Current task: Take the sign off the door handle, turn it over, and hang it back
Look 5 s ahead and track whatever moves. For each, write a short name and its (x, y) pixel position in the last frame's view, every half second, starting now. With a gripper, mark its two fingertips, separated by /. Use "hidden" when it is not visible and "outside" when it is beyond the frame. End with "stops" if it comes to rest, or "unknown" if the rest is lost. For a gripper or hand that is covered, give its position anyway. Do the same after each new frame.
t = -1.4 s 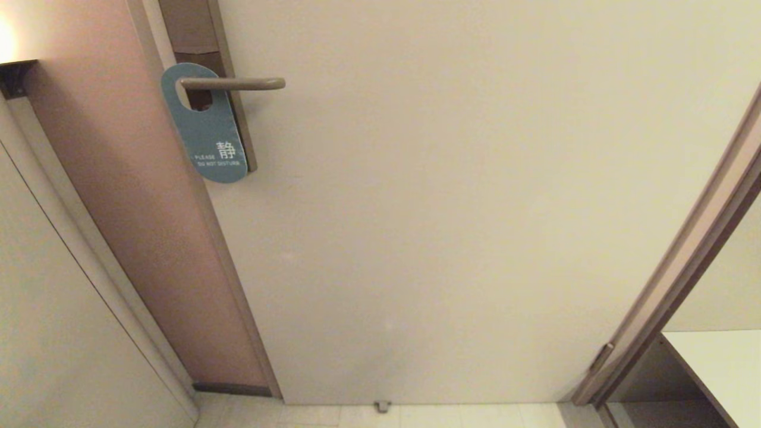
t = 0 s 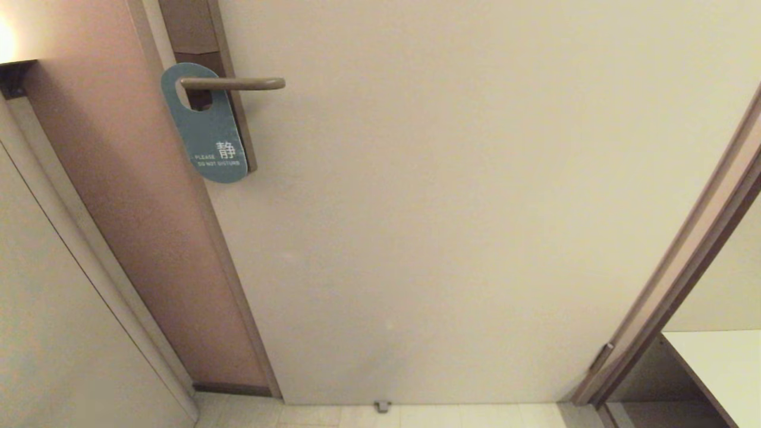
blue do-not-disturb sign: (206, 124) (206, 124) (206, 124) (226, 124) (281, 123) (315, 122) (330, 121) stops
beige door with lever handle: (449, 178) (449, 178) (449, 178) (463, 178) (501, 178) (524, 178) (534, 178) stops
robot's left gripper: outside outside outside outside outside outside outside outside outside outside (11, 345)/(13, 346)

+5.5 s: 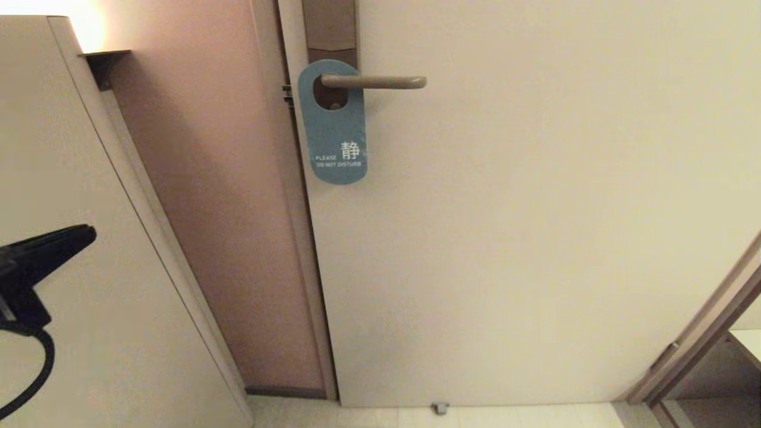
robot's left gripper: (90, 235)/(91, 236) (161, 193)/(162, 193) (213, 194)/(214, 194) (234, 178)/(235, 178) (247, 167)/(248, 168) (255, 158)/(256, 158) (268, 156)/(268, 156) (268, 151)/(269, 151) (265, 150)/(277, 158) (260, 148)/(280, 163) (263, 149)/(279, 169)

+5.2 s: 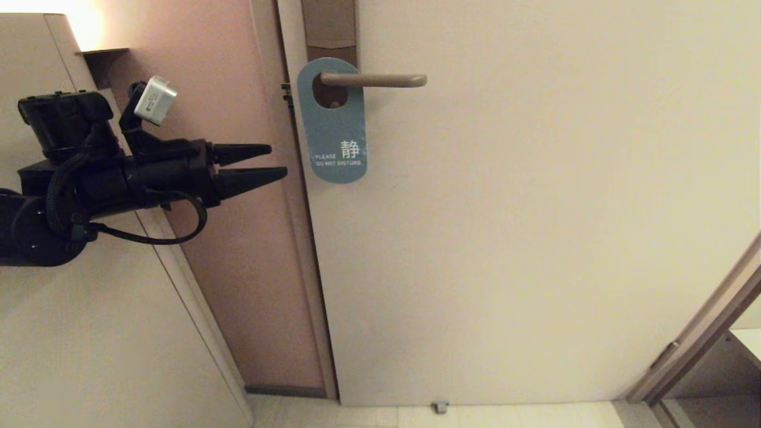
robot's left gripper: (266, 152)/(282, 173) (274, 151)/(285, 172) (285, 145)/(295, 162) (297, 142)/(306, 158) (304, 144)/(314, 160) (308, 145)/(318, 161) (316, 145)/(325, 163) (322, 144)/(328, 164) (327, 146)/(334, 166) (328, 139)/(334, 157) (337, 136)/(340, 154)

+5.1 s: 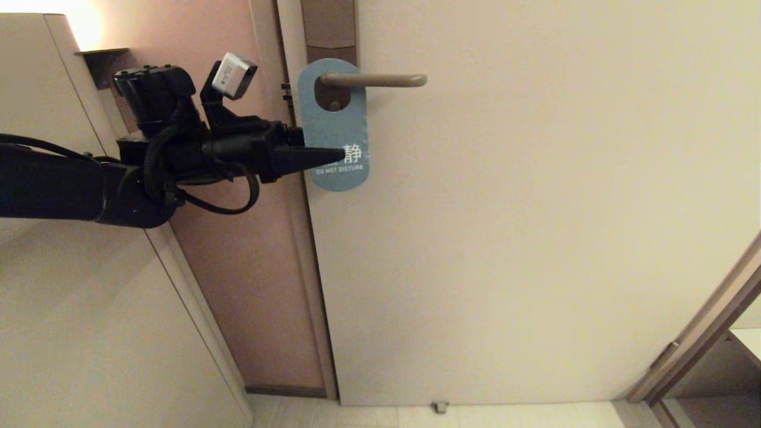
robot's left gripper: (338, 137)/(341, 154) (341, 137)/(345, 155) (337, 135)/(348, 151) (345, 139)/(354, 155) (351, 141)/(358, 158) (352, 139)/(362, 155) (350, 135)/(363, 151) (352, 133)/(365, 151) (356, 138)/(359, 143) (355, 137)/(355, 137) (353, 126)/(353, 126)

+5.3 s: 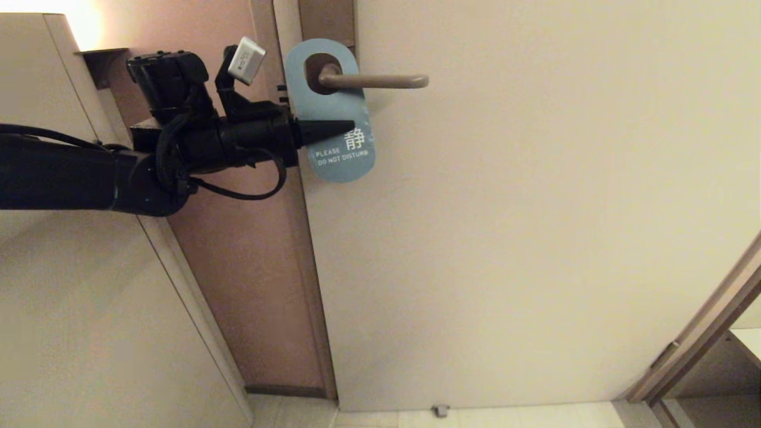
blue do-not-disturb sign: (331, 111) (339, 112) (344, 117) (350, 117) (367, 119) (376, 124) (385, 129) (388, 129) (391, 129) (395, 128) (406, 127)
robot's left gripper: (351, 125)/(351, 126) (358, 130)/(359, 130) (364, 133)/(365, 134) (370, 130)/(371, 130) (388, 131)/(390, 131) (389, 147)/(390, 148) (400, 148)/(402, 148) (398, 150)/(400, 150) (400, 146)/(401, 147) (403, 144)/(404, 145) (414, 142)/(416, 143)

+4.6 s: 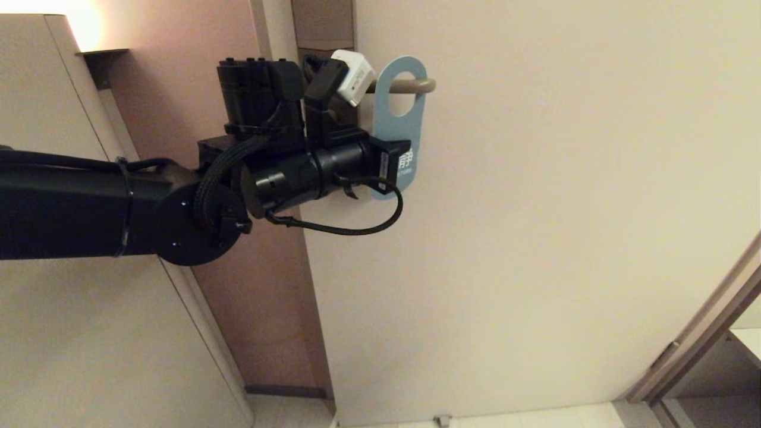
blue do-not-disturb sign: (397, 128) (409, 127) (422, 126) (446, 127) (469, 127) (471, 134) (444, 169) (416, 190) (428, 200) (442, 218) (441, 213)
robot's left gripper: (404, 144)/(406, 144) (416, 143)/(418, 144) (427, 141)/(429, 141) (445, 145)/(447, 146) (474, 143)/(476, 144) (484, 157)/(486, 158) (458, 209)/(460, 210) (432, 222)/(434, 224) (445, 226)/(446, 227) (456, 241)/(457, 243) (456, 232)/(458, 233)

